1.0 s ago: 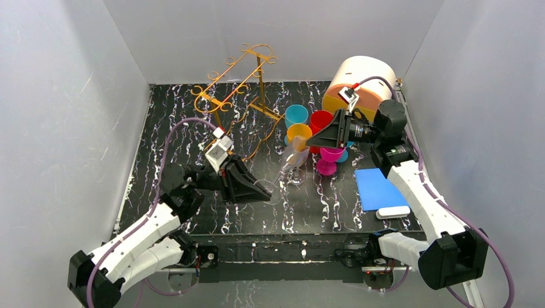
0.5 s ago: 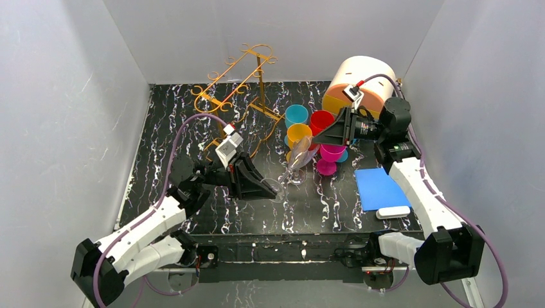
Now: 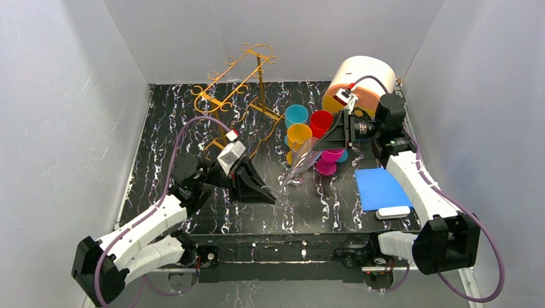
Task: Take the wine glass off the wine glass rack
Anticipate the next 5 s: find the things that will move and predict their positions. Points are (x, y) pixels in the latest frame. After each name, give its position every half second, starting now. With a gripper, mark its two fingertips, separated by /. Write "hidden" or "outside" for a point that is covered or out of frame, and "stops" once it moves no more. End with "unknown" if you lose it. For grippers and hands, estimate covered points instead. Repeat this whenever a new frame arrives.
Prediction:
clear wine glass: (297, 166) (302, 168) (302, 170) (298, 175) (293, 180) (293, 181) (297, 181) (315, 182) (327, 177) (320, 176) (317, 176)
robot's left gripper: (276, 199)/(276, 200) (275, 201)/(274, 202) (271, 198)/(270, 199) (265, 202)/(265, 203) (259, 201)/(258, 211) (252, 194)/(252, 217) (239, 179)/(250, 205) (210, 166)/(235, 173) (211, 173)/(236, 176) (210, 174)/(235, 175) (213, 168)/(237, 170)
robot's right gripper: (314, 147)/(311, 147) (316, 147)/(314, 147) (317, 149)/(316, 149) (308, 153)/(308, 153) (307, 161)/(307, 161) (305, 163)/(305, 163) (308, 164)/(309, 164) (326, 169)/(326, 169) (338, 163)/(338, 163) (318, 168)/(319, 167) (313, 168)/(313, 168)

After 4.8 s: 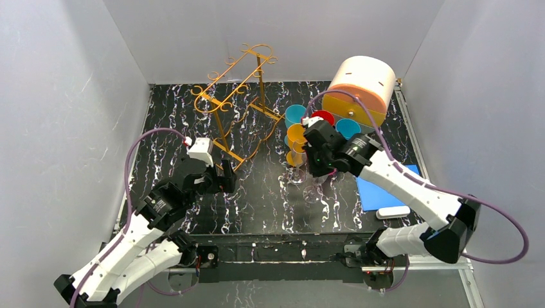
robot's left gripper: (212, 174)/(237, 174) (211, 165)/(236, 167) (213, 165)/(237, 170) (213, 166)/(236, 171) (214, 166)/(238, 172) (208, 168)/(232, 168) (194, 170)/(218, 165) (191, 168)/(218, 165) (182, 160)/(206, 151) (142, 149)/(166, 133) (125, 133)/(153, 118)
robot's right gripper: (312, 170)/(313, 169) (313, 168)/(313, 168) (315, 167)/(315, 166) (316, 164)/(317, 163) (312, 162)/(315, 161) (312, 159)/(318, 157) (314, 144)/(331, 140) (336, 122)/(357, 124) (345, 117)/(364, 123) (348, 118)/(371, 123) (355, 116)/(383, 120)

